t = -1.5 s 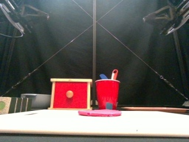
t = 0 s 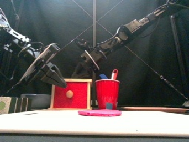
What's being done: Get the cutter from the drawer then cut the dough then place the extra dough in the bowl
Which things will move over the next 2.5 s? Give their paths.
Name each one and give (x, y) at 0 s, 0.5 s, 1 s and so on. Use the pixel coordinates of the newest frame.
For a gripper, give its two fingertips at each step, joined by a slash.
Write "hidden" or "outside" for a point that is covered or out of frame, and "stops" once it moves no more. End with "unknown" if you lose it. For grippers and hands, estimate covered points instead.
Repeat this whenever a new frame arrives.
left gripper: (66, 85)/(65, 88) (69, 85)/(62, 92) (72, 86)/(61, 96) (76, 90)/(66, 99) (76, 93)/(68, 100) (75, 94)/(69, 100)

